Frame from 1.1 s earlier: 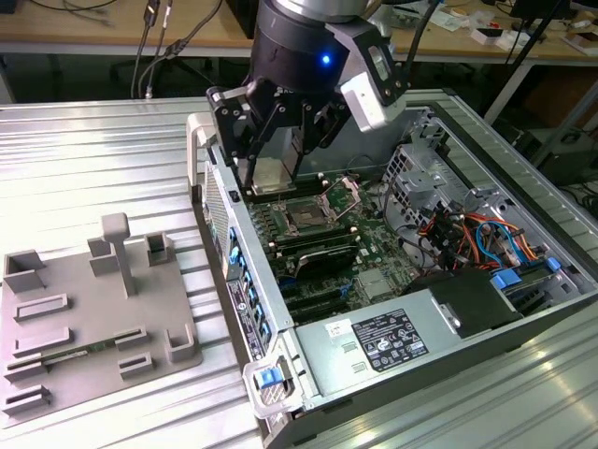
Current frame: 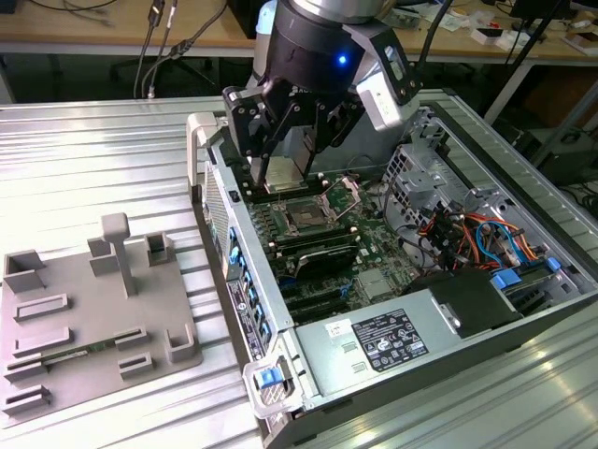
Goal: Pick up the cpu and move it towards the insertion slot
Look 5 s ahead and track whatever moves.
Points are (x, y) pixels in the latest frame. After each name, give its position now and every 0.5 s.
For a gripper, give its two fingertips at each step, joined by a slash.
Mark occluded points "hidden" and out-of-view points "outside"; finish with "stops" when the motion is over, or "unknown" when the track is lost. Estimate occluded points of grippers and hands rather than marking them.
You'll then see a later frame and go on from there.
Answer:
square silver CPU: (282, 174) (292, 172) (302, 171) (312, 169) (322, 167) (330, 166) (337, 164) (339, 163) (340, 158) (339, 151) (338, 144)
gripper: (298, 173)/(261, 179) (304, 172)/(267, 178) (318, 171)/(282, 173) (327, 168)/(291, 170) (337, 167)/(302, 168) (344, 165)/(311, 167) (348, 164)/(315, 166) (353, 161)/(321, 164) (352, 158)/(320, 161) (349, 148)/(319, 151) (348, 140)/(319, 142)

